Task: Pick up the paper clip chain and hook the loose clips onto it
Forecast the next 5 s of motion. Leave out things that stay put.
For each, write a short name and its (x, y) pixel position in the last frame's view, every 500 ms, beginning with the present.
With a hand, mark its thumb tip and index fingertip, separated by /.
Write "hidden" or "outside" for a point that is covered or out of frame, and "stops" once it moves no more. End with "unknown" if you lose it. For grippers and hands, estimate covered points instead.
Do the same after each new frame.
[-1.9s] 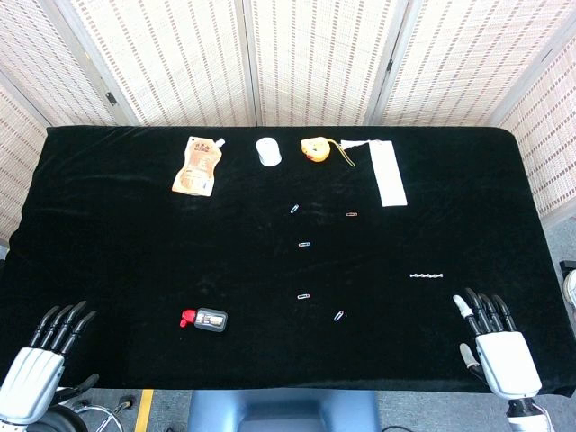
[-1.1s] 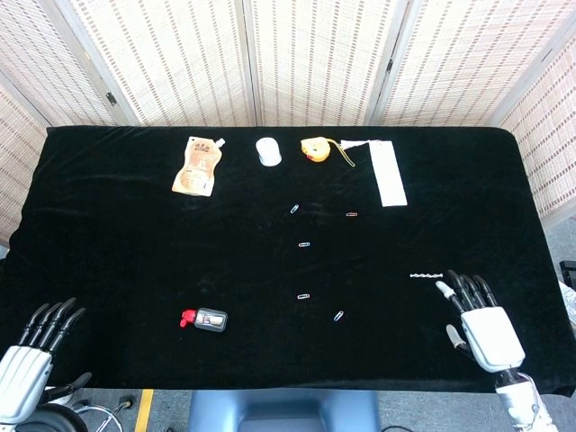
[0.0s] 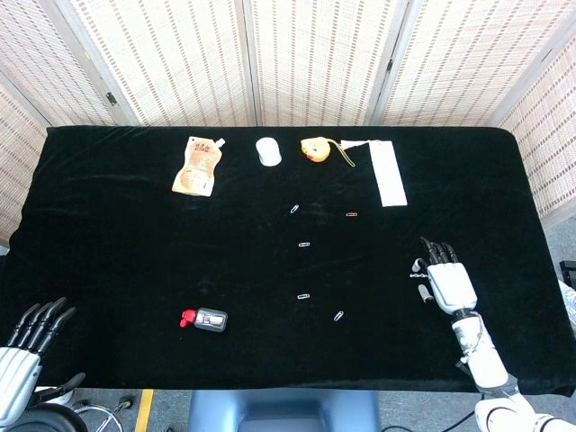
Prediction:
paper clip chain: (427, 275) (427, 275) (427, 275) (426, 275) (424, 272) (425, 269) (410, 273) (378, 288) (347, 306) (339, 303) (325, 298)
paper clip: (338, 316) (338, 316) (338, 316) (338, 316) (338, 316) (338, 316) (338, 316) (338, 316) (337, 315) (332, 309) (319, 303)
left robot hand: (84, 374)/(76, 309) (83, 374)/(74, 308) (81, 375)/(73, 309) (80, 375)/(71, 308) (82, 375)/(73, 309) (83, 375)/(74, 309) (81, 376)/(71, 309) (76, 376)/(63, 308) (70, 375)/(54, 307) stops
right robot hand: (420, 286)/(415, 269) (419, 282)/(414, 269) (417, 279)/(415, 272) (416, 279)/(415, 272) (414, 275)/(413, 269) (415, 273)/(414, 267) (404, 276)/(402, 271) (374, 291)/(371, 287) (345, 310)/(342, 306) (337, 306)/(334, 302) (323, 301)/(321, 297)

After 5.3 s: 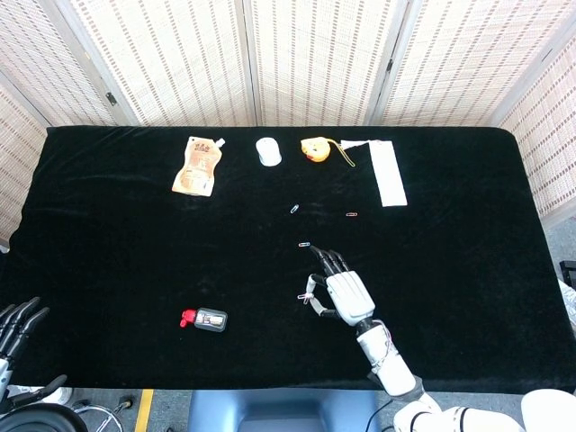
paper clip chain: (311, 295) (309, 292) (316, 269) (318, 248) (312, 239) (310, 237) (319, 237) (362, 243) (412, 261) (427, 274) (415, 278)
paper clip: (306, 300) (304, 296) (312, 274) (314, 253) (309, 244) (307, 242) (316, 242) (359, 247) (408, 264) (421, 277) (420, 288)
paper clip: (303, 296) (303, 293) (311, 271) (313, 250) (309, 241) (306, 239) (315, 239) (357, 244) (406, 261) (420, 273) (419, 285)
paper clip: (304, 244) (304, 244) (304, 244) (304, 244) (303, 243) (305, 240) (315, 239) (357, 243) (406, 260) (420, 273) (419, 284)
left robot hand: (66, 377)/(49, 309) (63, 377)/(46, 309) (64, 375)/(47, 307) (62, 371)/(44, 302) (57, 368)/(37, 300) (57, 368)/(37, 300) (60, 368)/(41, 300) (65, 366)/(49, 299) (75, 365)/(63, 299) (79, 365)/(69, 299) (79, 365)/(68, 299)
right robot hand: (311, 298)/(309, 293) (309, 295)/(306, 291) (316, 272)/(314, 267) (318, 249)/(317, 245) (311, 240)/(310, 235) (308, 238)/(307, 233) (319, 239)/(318, 234) (364, 246)/(363, 240) (415, 265)/(415, 258) (430, 277)/(430, 271) (430, 284)/(435, 251)

